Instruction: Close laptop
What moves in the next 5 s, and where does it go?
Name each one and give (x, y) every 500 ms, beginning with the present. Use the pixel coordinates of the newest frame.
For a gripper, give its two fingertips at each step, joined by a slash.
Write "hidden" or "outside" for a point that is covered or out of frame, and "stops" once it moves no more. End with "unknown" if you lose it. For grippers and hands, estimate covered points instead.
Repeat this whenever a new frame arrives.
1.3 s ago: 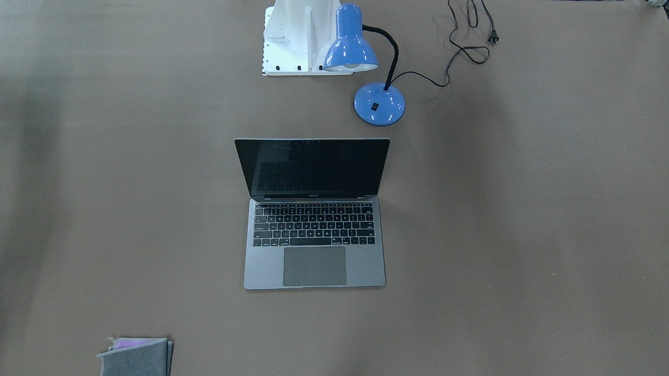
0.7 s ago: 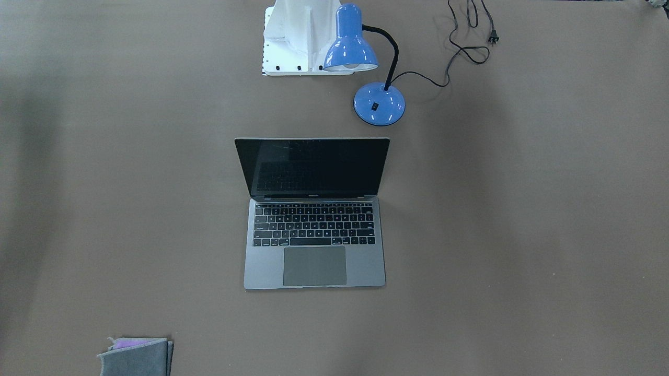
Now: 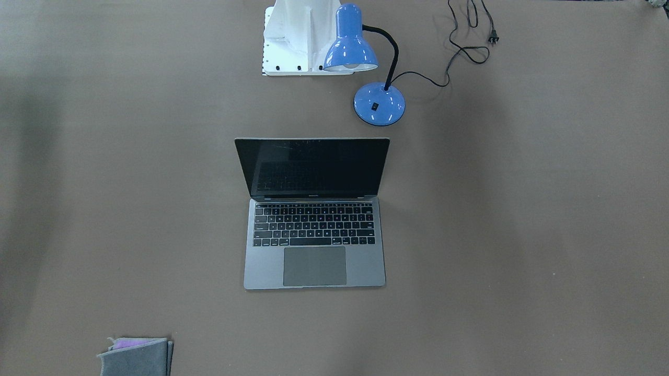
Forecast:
silver laptop: (314, 213) (314, 213) (314, 213) (314, 213) (314, 213) (314, 213) (314, 213) (314, 213) (314, 220) (314, 231) (314, 240)
robot's left gripper: outside outside outside/(664, 110) (592, 119)/(584, 117) (463, 105)/(463, 105) (395, 100)/(395, 100) (369, 117)/(369, 117) (365, 129)/(365, 129) (370, 150)/(370, 150) (371, 179)/(371, 179) (373, 229)/(373, 229)
robot's right gripper: outside outside outside (48, 152)/(46, 152) (140, 126)/(140, 126) (196, 114)/(196, 114) (238, 113)/(238, 113) (259, 130)/(259, 130) (264, 152)/(264, 152) (265, 187)/(265, 187) (273, 240)/(273, 240)

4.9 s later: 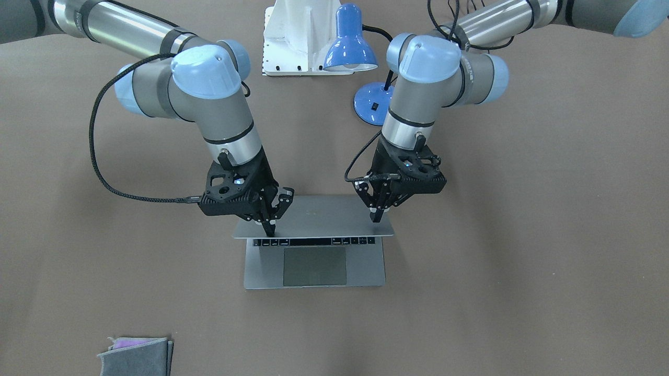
robot's left gripper: (374, 223)/(374, 223) (377, 262)/(377, 262) (381, 277)/(381, 277) (392, 268)/(392, 268) (492, 213)/(492, 213) (621, 150)/(621, 150) outside/(666, 125) outside stops
robot's right gripper: (271, 234)/(271, 234) (276, 271)/(276, 271) (274, 277)/(274, 277) (234, 281)/(234, 281) (84, 266)/(84, 266) outside outside outside outside outside outside

